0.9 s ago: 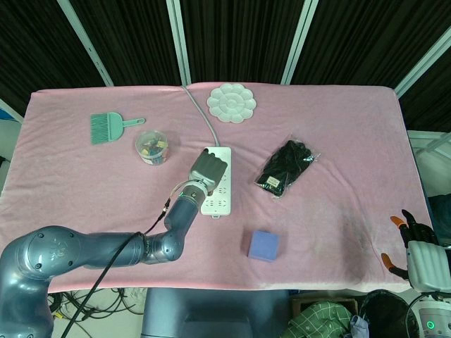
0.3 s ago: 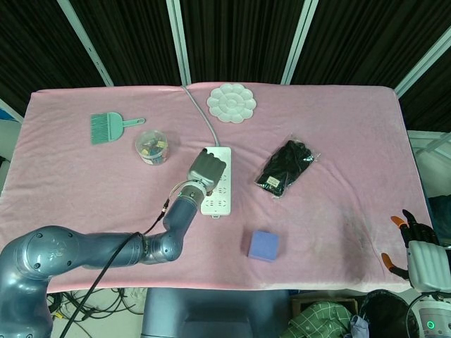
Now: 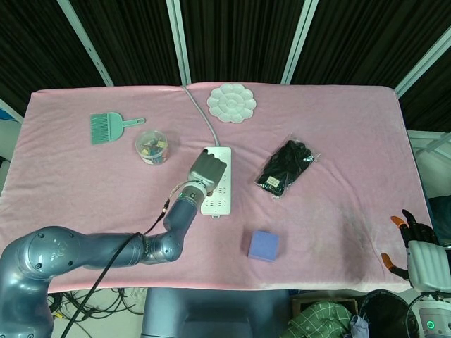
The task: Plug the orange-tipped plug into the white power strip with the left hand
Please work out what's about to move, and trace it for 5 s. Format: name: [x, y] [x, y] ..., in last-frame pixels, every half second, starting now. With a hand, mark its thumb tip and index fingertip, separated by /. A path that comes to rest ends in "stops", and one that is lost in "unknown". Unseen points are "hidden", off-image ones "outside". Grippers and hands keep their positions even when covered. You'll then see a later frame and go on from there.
robot's left hand: [215, 180] [216, 181] [215, 182] [215, 183] [214, 183] [217, 185] stops

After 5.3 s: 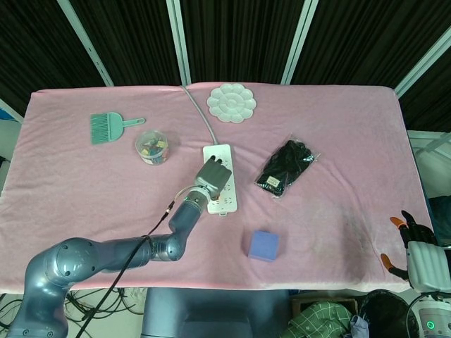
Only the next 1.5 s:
left robot hand: [218, 195]/[223, 174] [216, 192]/[234, 157] [180, 180]/[201, 139] [95, 206]/[99, 163]

